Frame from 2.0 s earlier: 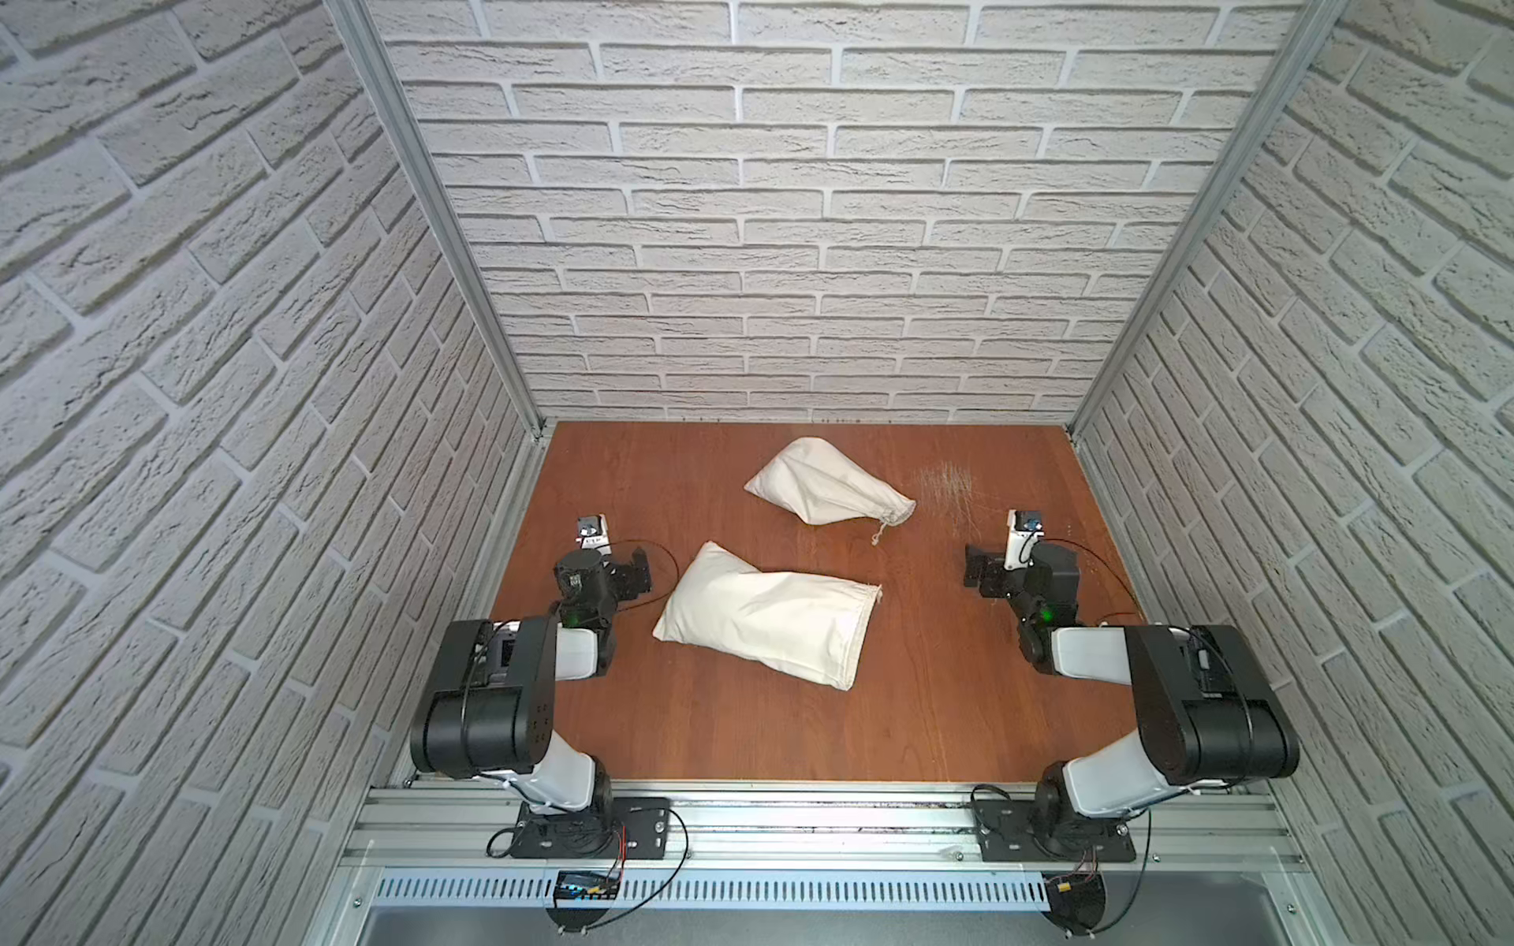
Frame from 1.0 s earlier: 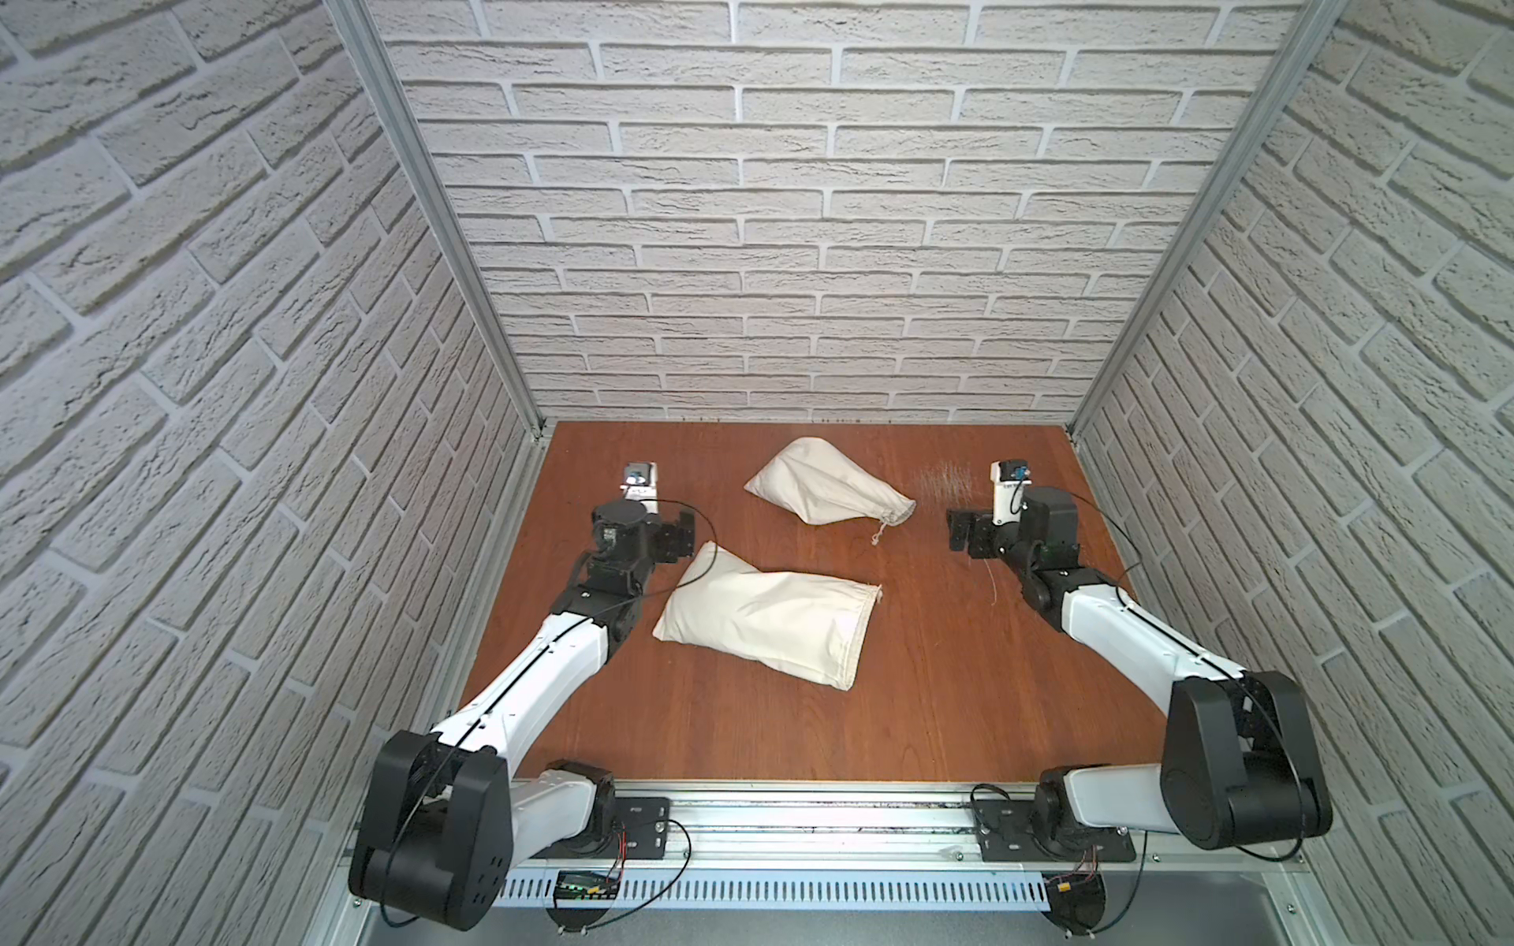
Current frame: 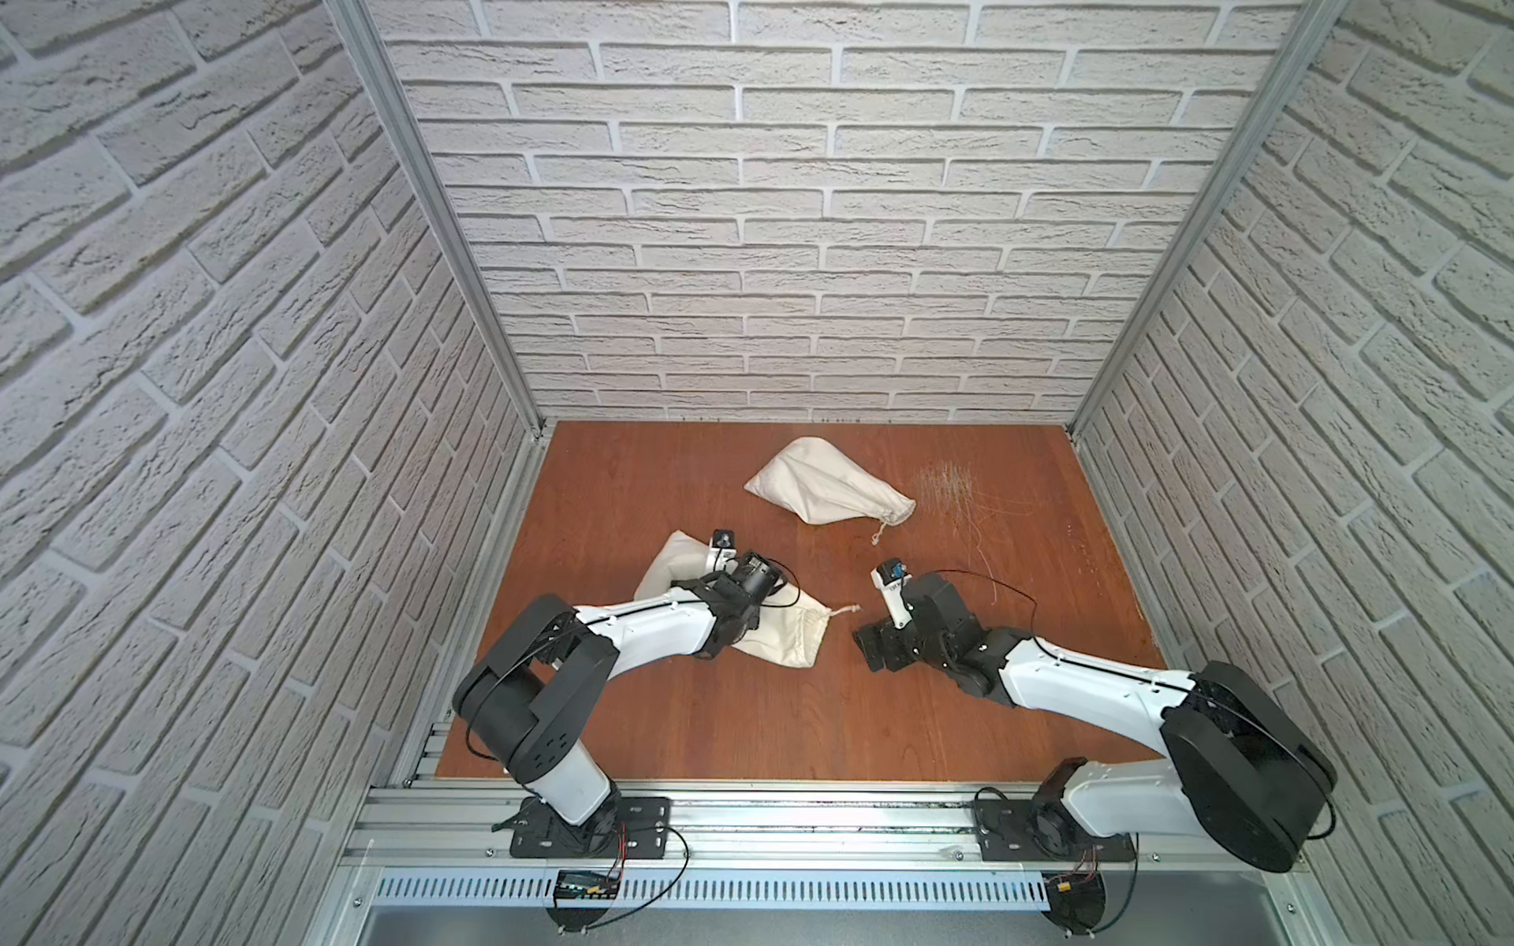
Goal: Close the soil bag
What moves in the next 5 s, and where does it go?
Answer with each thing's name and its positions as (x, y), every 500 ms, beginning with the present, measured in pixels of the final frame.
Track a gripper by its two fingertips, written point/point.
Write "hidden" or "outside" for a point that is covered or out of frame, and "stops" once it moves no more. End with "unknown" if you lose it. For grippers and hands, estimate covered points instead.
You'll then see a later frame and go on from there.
robot's left gripper: (684, 595)/(738, 597) (665, 583)/(722, 585) (682, 584)/(740, 591) (706, 583)/(764, 597) (749, 572)/(807, 596) (815, 571)/(841, 589) (786, 563)/(794, 566) (762, 542)/(770, 545) (776, 563)/(808, 582) (847, 561)/(879, 596) (857, 568)/(871, 592)
robot's right gripper: (856, 636)/(898, 616) (830, 629)/(860, 598) (810, 595)/(832, 569) (814, 584)/(815, 583) (830, 567)/(831, 566) (838, 573)/(838, 572) (884, 560)/(885, 559) (911, 560)/(912, 560) (903, 550)/(904, 550) (913, 547)/(914, 547) (926, 543)/(926, 542)

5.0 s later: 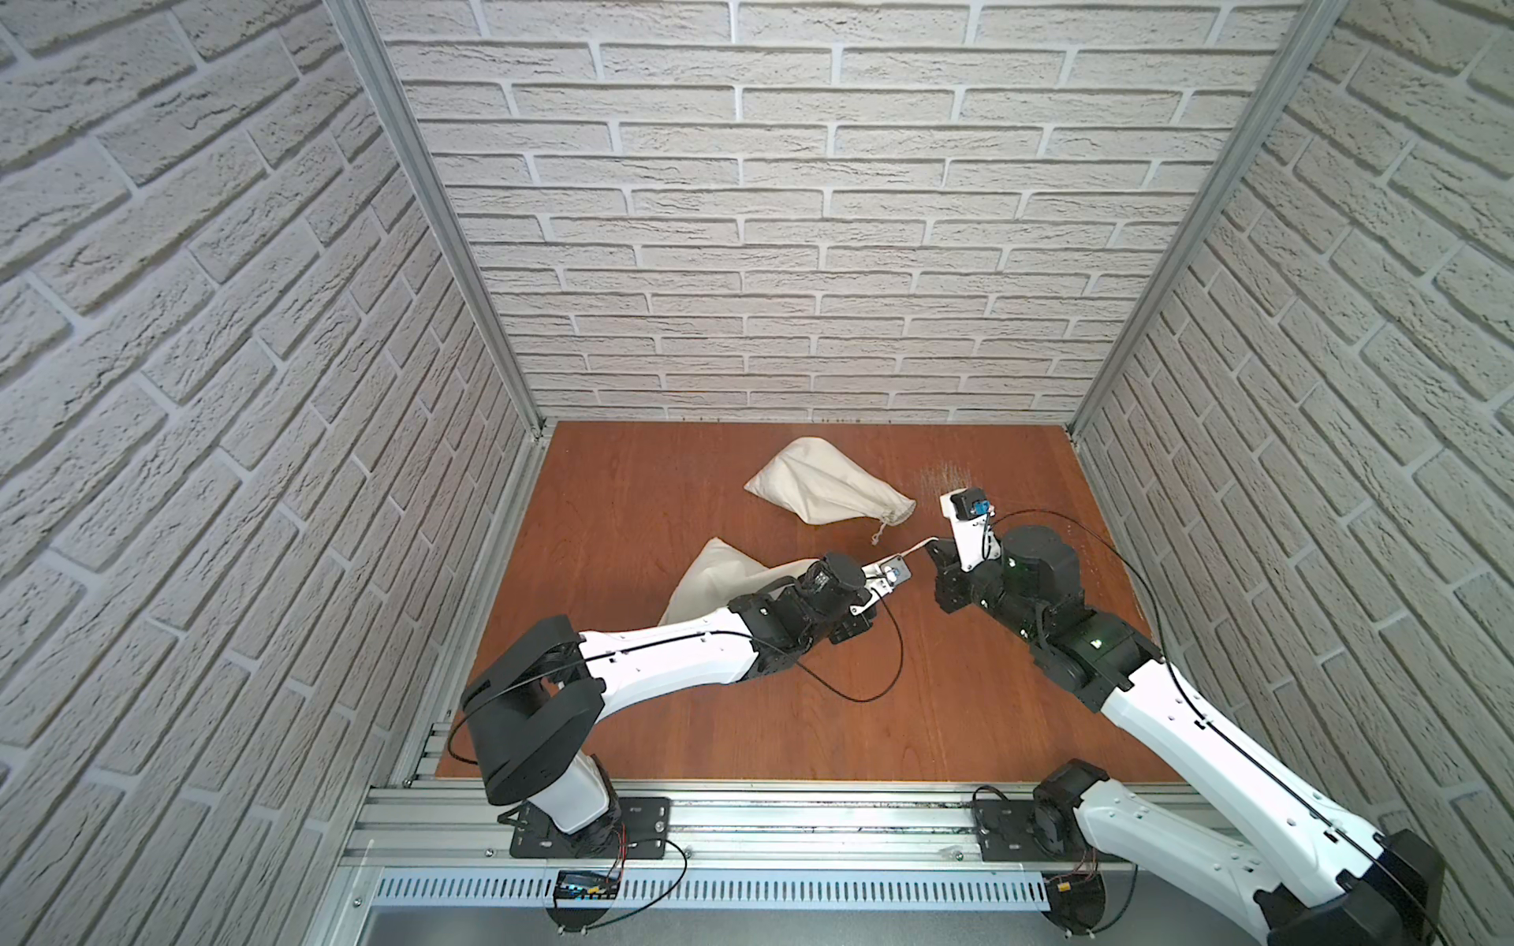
cream drawstring soil bag: (738, 594) (742, 589) (762, 584) (762, 584) (757, 576) (726, 563) (726, 563) (726, 563) (729, 561) (740, 561) (755, 568)
robot's left gripper: (857, 568)/(871, 592) (855, 568)/(856, 570) (850, 557)/(855, 562) (822, 584)/(835, 591) (714, 583)/(723, 583) (716, 570)/(757, 585) (808, 569)/(842, 613) (833, 582)/(842, 596) (826, 571)/(828, 573) (802, 576)/(814, 578) (674, 616)/(691, 615)
robot's right gripper: (926, 543)/(926, 542) (943, 547)/(944, 547) (993, 560)/(994, 560) (1004, 569)/(1005, 568) (977, 561)/(978, 561) (910, 566)/(911, 565) (920, 558)/(921, 557) (932, 561)/(932, 560) (942, 569)/(943, 569) (962, 578)/(963, 578) (966, 567)/(967, 567)

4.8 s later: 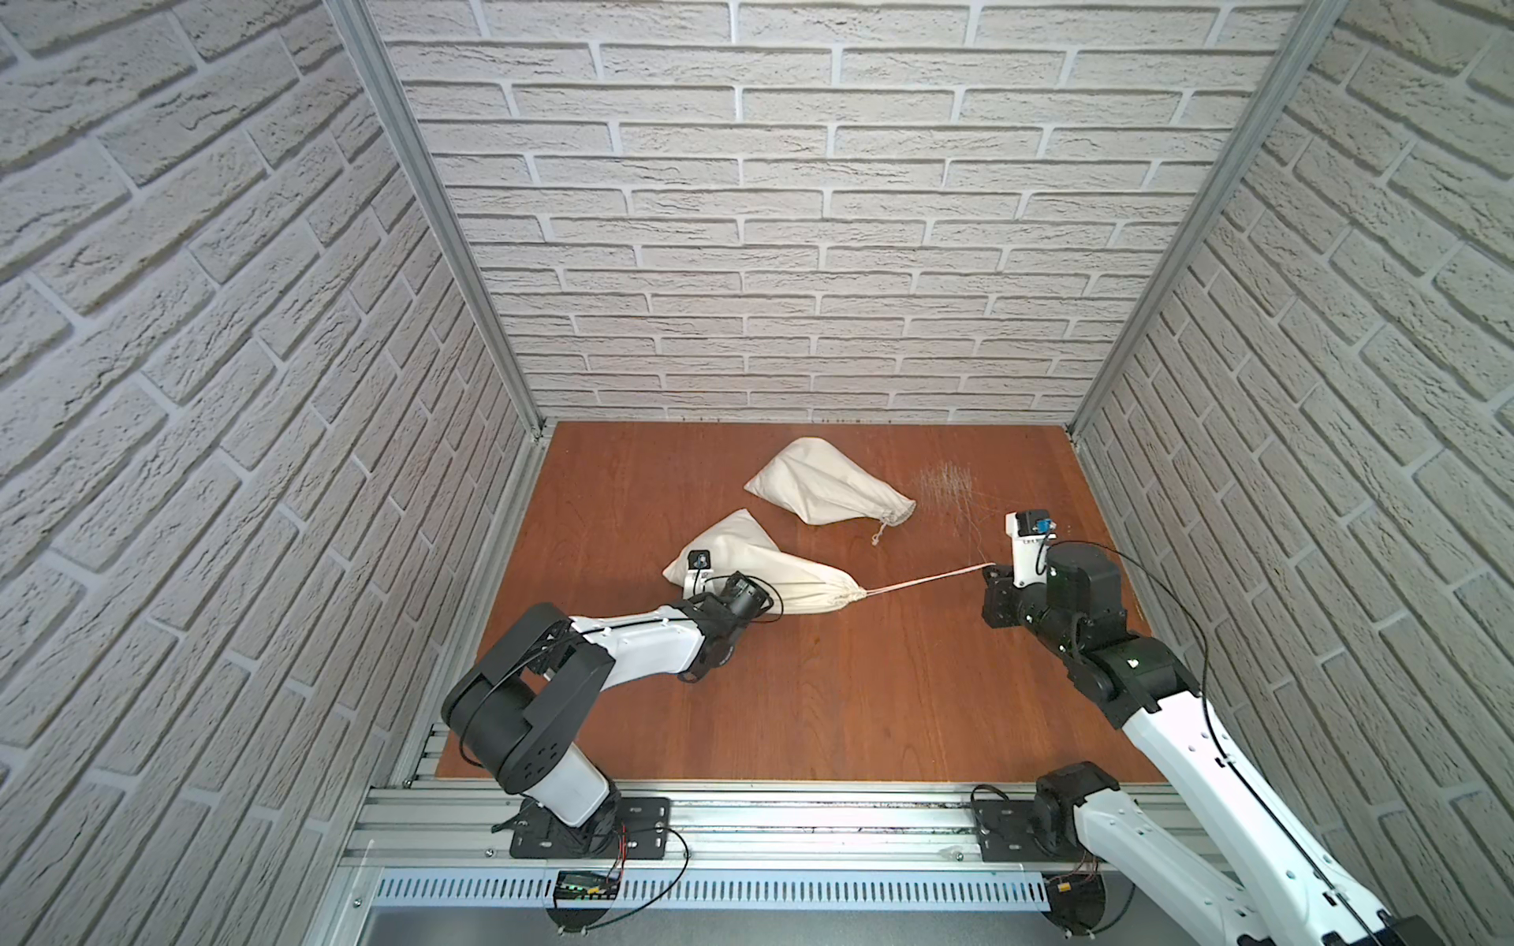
robot's left gripper: (686, 615)/(699, 614) (722, 593)/(759, 604) (847, 567)/(880, 606) (870, 578)/(874, 582) (842, 570)/(849, 574) (798, 577)/(807, 578) (693, 581)/(709, 578) (638, 601)/(667, 595) (787, 570)/(829, 607) (852, 584)/(862, 605) (800, 560)/(805, 562)
robot's right gripper: (985, 568)/(987, 568) (934, 567)/(935, 566) (958, 557)/(959, 557) (966, 563)/(967, 563) (970, 582)/(971, 581) (948, 587)/(949, 586) (952, 569)/(953, 568) (937, 570)/(938, 569) (945, 561)/(946, 561) (959, 565)/(959, 564) (939, 578)/(940, 578)

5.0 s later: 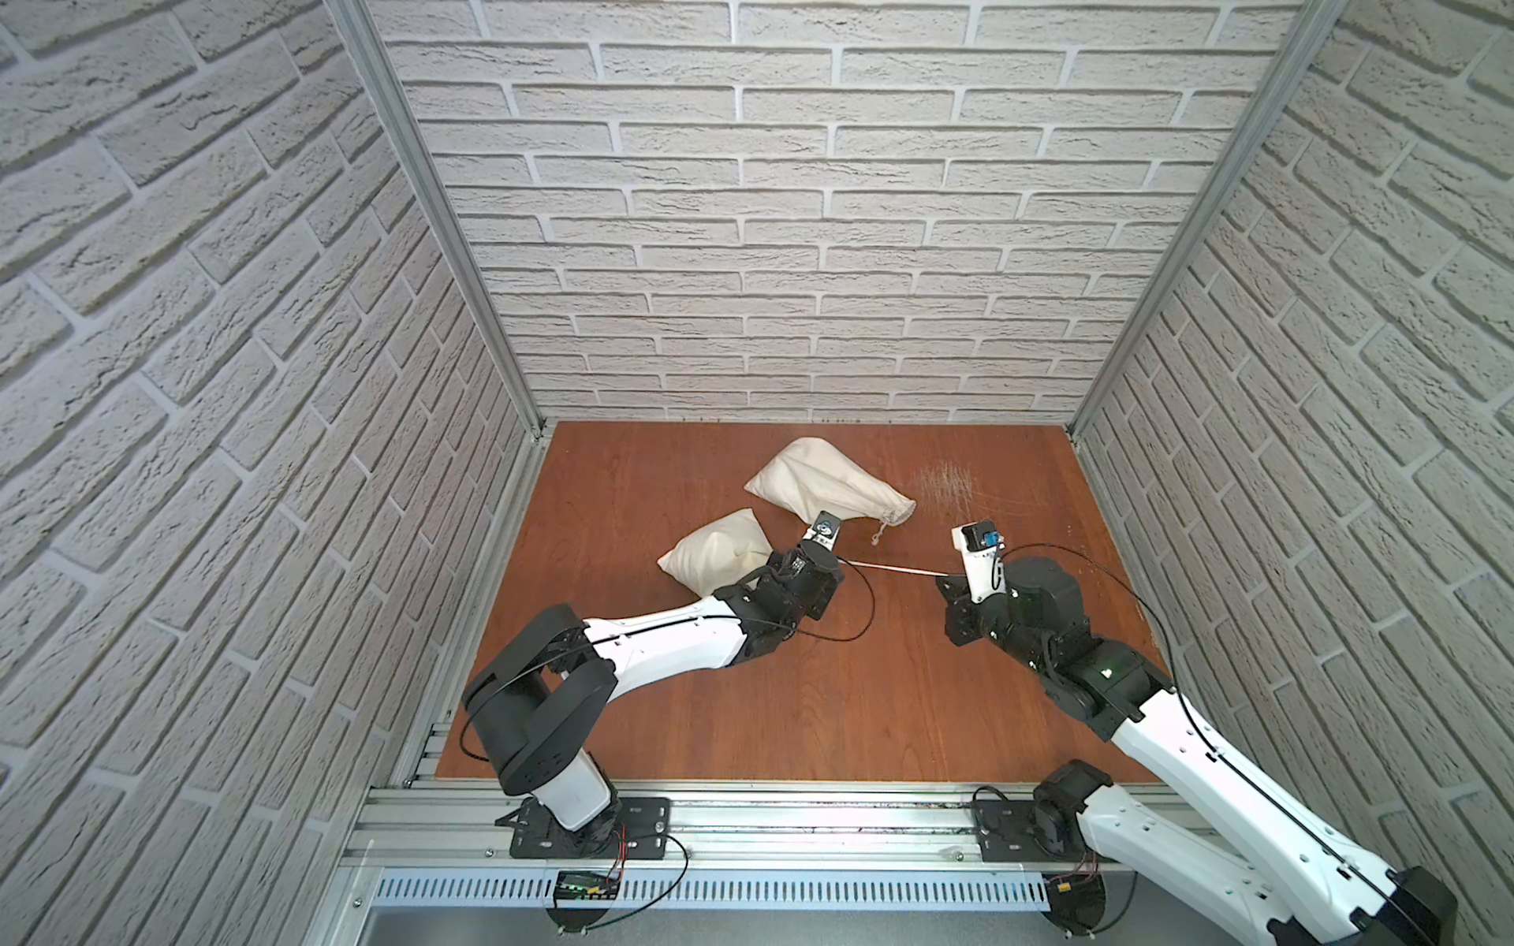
cream drawstring soil bag: (731, 558) (722, 571) (709, 575) stops
beige drawstring soil bag: (826, 482) (826, 482) (826, 482) (826, 482) (826, 482) (826, 482) (827, 482) (824, 485) (815, 498) (819, 515) (826, 520)
robot's left gripper: (803, 558)/(808, 560) (716, 575)/(723, 573) (622, 582)/(648, 574) (690, 543)/(750, 554) (833, 531)/(877, 550) (868, 526)/(896, 540) (857, 538)/(858, 538) (843, 529)/(844, 530) (823, 533)/(824, 534) (812, 535)/(814, 536) (710, 520)/(712, 520)
robot's right gripper: (942, 577)/(943, 577) (849, 594)/(849, 594) (860, 585)/(885, 573) (910, 557)/(951, 552) (931, 556)/(986, 559) (939, 549)/(995, 553) (919, 552)/(973, 546) (859, 562)/(902, 528) (817, 543)/(844, 503) (797, 513)/(803, 501) (854, 510)/(859, 506)

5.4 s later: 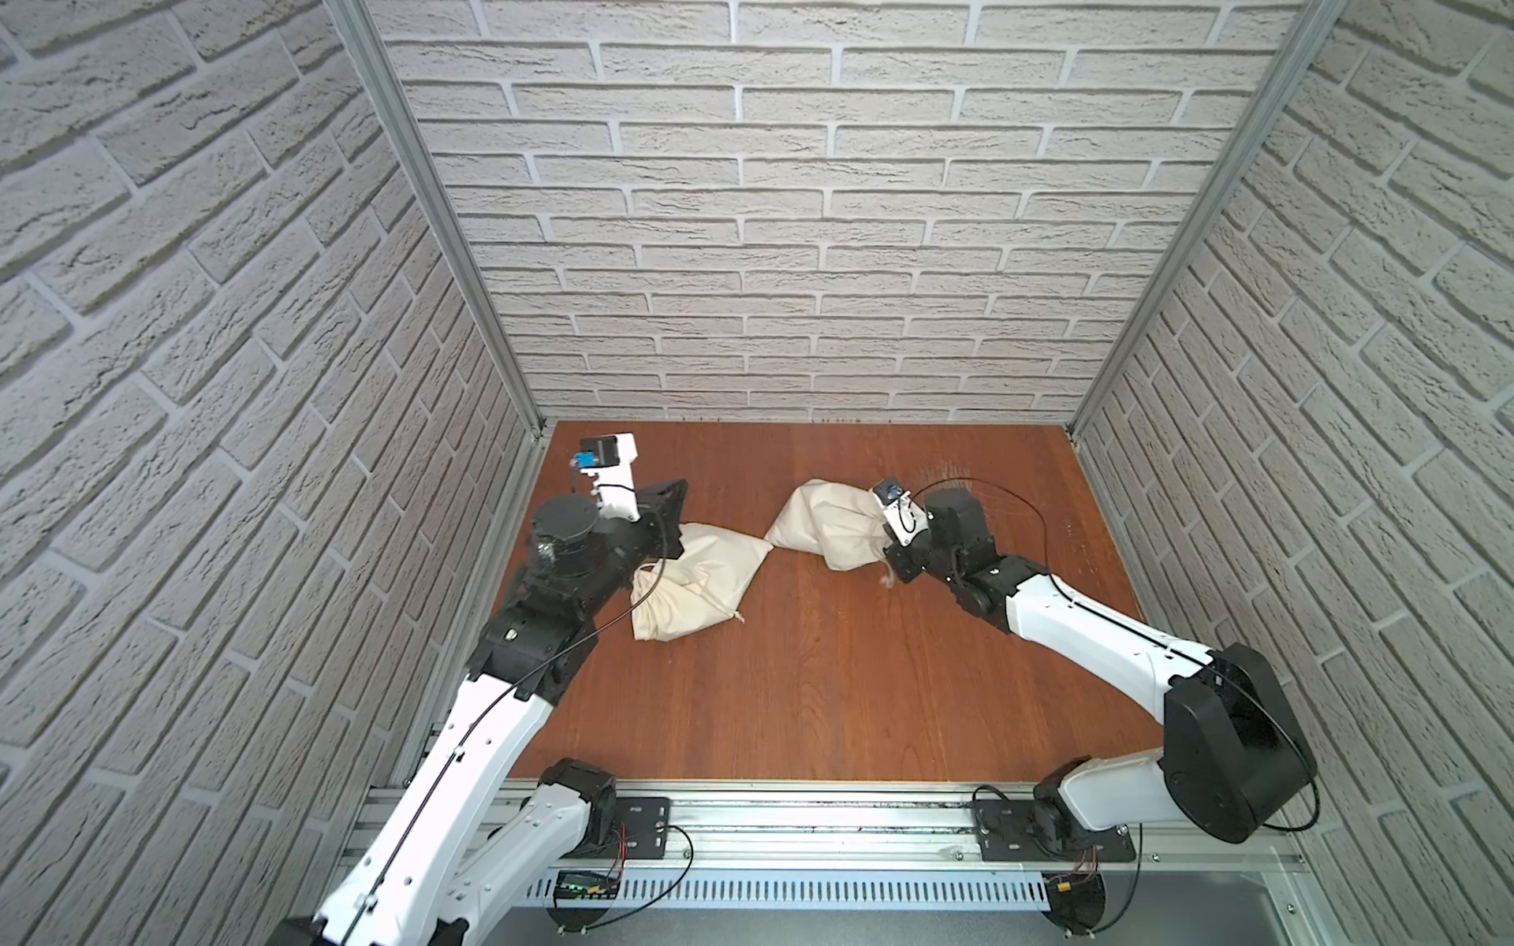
robot's left gripper: (685, 489)/(685, 489) (787, 544)/(819, 558) (825, 547)/(853, 568) (833, 557)/(857, 582) (852, 562)/(872, 586) (844, 554)/(864, 574) (839, 551)/(857, 568) (858, 560)/(866, 569) (863, 556)/(872, 567) (870, 549)/(879, 560) (874, 552)/(879, 556)
robot's right gripper: (888, 526)/(890, 525) (848, 512)/(849, 511) (856, 515)/(857, 513) stops

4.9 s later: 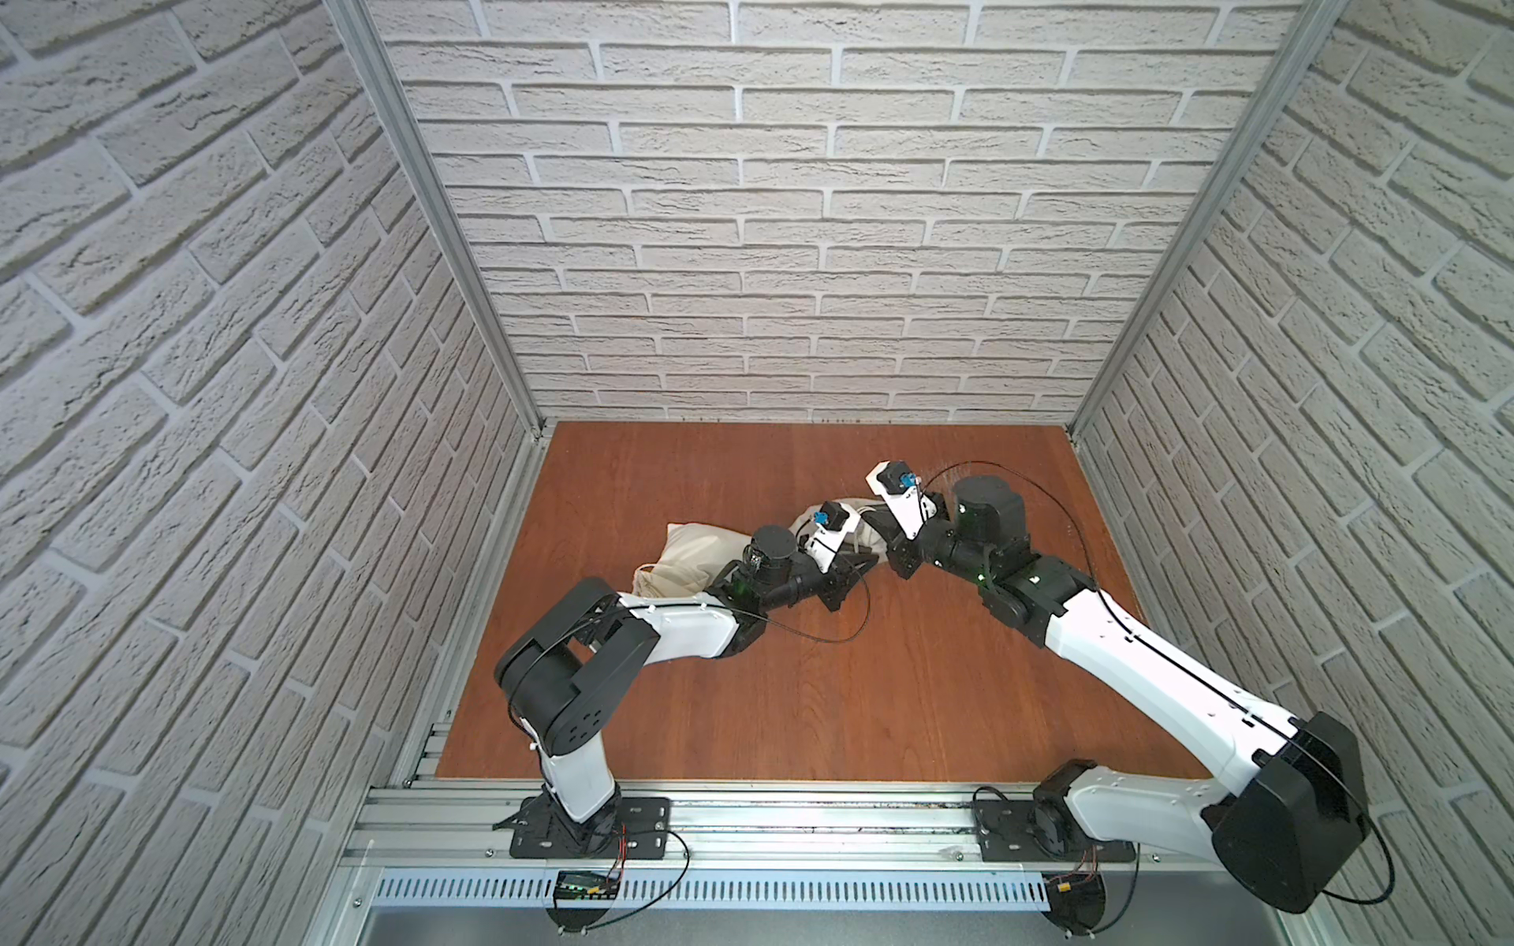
beige drawstring soil bag: (830, 534) (847, 537) (842, 542) (834, 541) (831, 562) (831, 582) (819, 496) (822, 526) stops
robot's left gripper: (874, 552)/(880, 559) (850, 559)/(850, 560) (845, 527)/(846, 528) (823, 530)/(824, 530) (744, 471)/(745, 472) (729, 502)/(730, 502) (733, 462)/(734, 462) (757, 556)/(758, 556) (700, 552)/(705, 552) (624, 533)/(680, 513) (576, 547)/(634, 530)
robot's right gripper: (863, 514)/(864, 513) (888, 513)/(890, 511) (842, 534)/(858, 515) (872, 515)/(877, 511) (844, 459)/(847, 455) (824, 491)/(827, 488) (843, 451)/(846, 447) (854, 554)/(857, 552) (971, 574)/(999, 571) (1014, 553)/(1073, 567) (1014, 561)/(1070, 581)

